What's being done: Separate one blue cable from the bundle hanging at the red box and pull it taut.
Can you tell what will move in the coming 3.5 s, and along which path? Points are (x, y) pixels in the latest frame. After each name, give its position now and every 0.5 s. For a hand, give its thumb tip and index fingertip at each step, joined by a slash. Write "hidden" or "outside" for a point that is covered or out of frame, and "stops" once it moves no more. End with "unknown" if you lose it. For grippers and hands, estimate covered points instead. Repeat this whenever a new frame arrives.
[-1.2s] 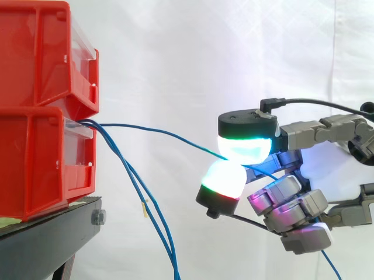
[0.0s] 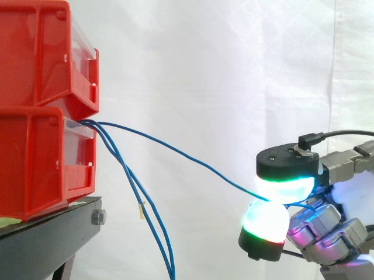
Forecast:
blue cable: (235, 185) (234, 170) stops
robot hand with glowing fingertips: (269, 204)/(277, 198) (261, 186)/(269, 180) stops

